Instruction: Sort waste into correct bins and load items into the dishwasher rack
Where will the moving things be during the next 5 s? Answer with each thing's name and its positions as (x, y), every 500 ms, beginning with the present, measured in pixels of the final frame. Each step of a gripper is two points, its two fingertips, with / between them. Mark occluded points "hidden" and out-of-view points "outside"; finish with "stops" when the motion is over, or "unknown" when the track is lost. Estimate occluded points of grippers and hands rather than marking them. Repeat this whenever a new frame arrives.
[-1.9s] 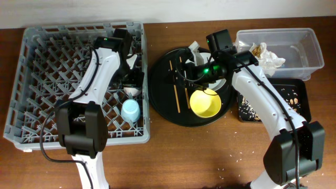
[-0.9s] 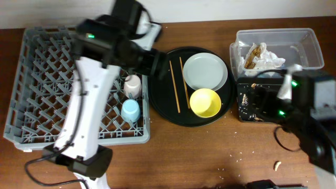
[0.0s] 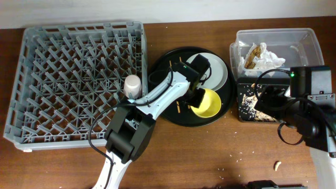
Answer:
yellow bowl: (205, 103) (203, 102) (172, 80) (101, 31) (92, 22) (105, 34) (114, 36) (123, 39) (130, 47) (132, 53) (132, 53)
robot's left gripper: (189, 100)/(199, 104) (192, 103)/(192, 103) (158, 74)/(158, 74) (79, 30)/(79, 30) (77, 28)/(77, 28) (100, 32)/(100, 32) (108, 35)/(108, 35) (115, 36)/(117, 37) (136, 45)/(150, 52) (179, 63)/(193, 68) (180, 75)/(191, 77)

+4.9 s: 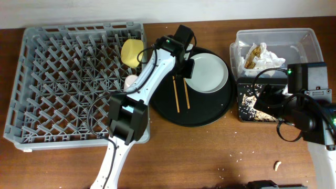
light grey plate: (205, 72) (205, 74) (207, 79) (202, 77) (166, 47) (113, 29) (102, 36) (102, 42) (104, 44) stops
robot's left gripper: (180, 73)/(192, 75) (182, 79)/(188, 80) (188, 80)/(188, 80) (182, 74)/(182, 74) (146, 33)/(146, 33) (79, 20)/(79, 20) (74, 27)/(74, 27) (82, 37)/(82, 37) (89, 39)/(103, 41) (110, 39)/(127, 41) (171, 71)/(185, 73)
robot's right gripper: (259, 98)/(284, 109) (259, 98)/(284, 109) (259, 98)/(284, 109) (260, 98)/(284, 109) (260, 98)/(284, 109) (256, 97)/(287, 110) (256, 97)/(287, 110) (256, 97)/(286, 110) (255, 96)/(285, 109) stops

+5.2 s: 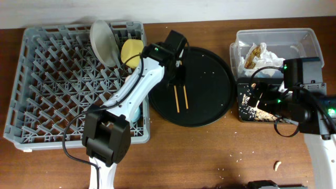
wooden chopstick: (175, 86) (175, 86) (175, 86) (175, 86) (175, 86) (174, 87) (173, 87) (167, 70) (133, 70) (113, 82) (115, 90)
wooden chopstick: (184, 83) (184, 83) (184, 83) (184, 83) (184, 83) (187, 83) (197, 87) (203, 90) stops
robot's left gripper: (171, 79)/(183, 80) (170, 89)/(180, 90) (166, 94)/(176, 95) (168, 80)/(178, 82) (170, 91)/(178, 93) (171, 95)/(178, 96) (174, 96)/(174, 96) (165, 71)/(165, 71) (125, 70)/(125, 70) (108, 97)/(108, 97) (102, 100)/(112, 100)

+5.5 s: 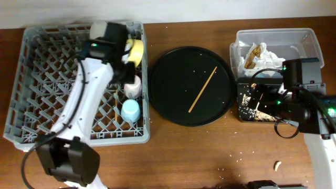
wooden chopstick: (203, 90) (203, 90) (203, 90) (203, 90) (204, 90) (204, 90) (194, 76) (158, 58) (127, 72) (117, 90) (114, 97)
robot's left gripper: (117, 79)/(130, 80) (176, 84)/(188, 89) (190, 97)/(201, 103) (194, 101)/(203, 106) (194, 100)/(202, 105) (199, 105)/(199, 105) (190, 86)/(190, 86) (164, 67)/(164, 67) (115, 89)/(115, 89) (111, 105)/(111, 105) (109, 107)/(115, 107)

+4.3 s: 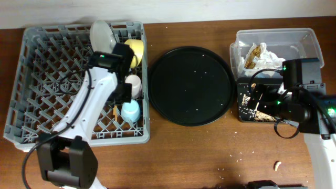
wooden chopstick: (118, 88) (115, 94) (109, 100) stops
robot's left gripper: (116, 103)/(116, 103) (113, 108)/(113, 107) (109, 112)/(117, 112) (116, 78)/(124, 78) (132, 73)/(159, 77) (132, 73)/(159, 77) (132, 73)/(159, 77) (132, 72)/(159, 77) (132, 73)/(159, 77) (132, 73)/(159, 77) (125, 65)/(152, 73)
robot's right gripper: (252, 99)/(283, 111) (252, 99)/(283, 111) (252, 99)/(283, 111) (251, 97)/(282, 109) (257, 104)/(290, 112) (273, 112)/(311, 120) (266, 95)/(301, 100) (238, 110)/(265, 109) (230, 116)/(256, 113) stops

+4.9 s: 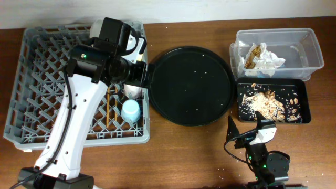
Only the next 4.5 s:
robot's left gripper: (126, 72)/(153, 77) (106, 80)/(135, 90) (94, 113)/(123, 119) (89, 118)/(118, 121) stops

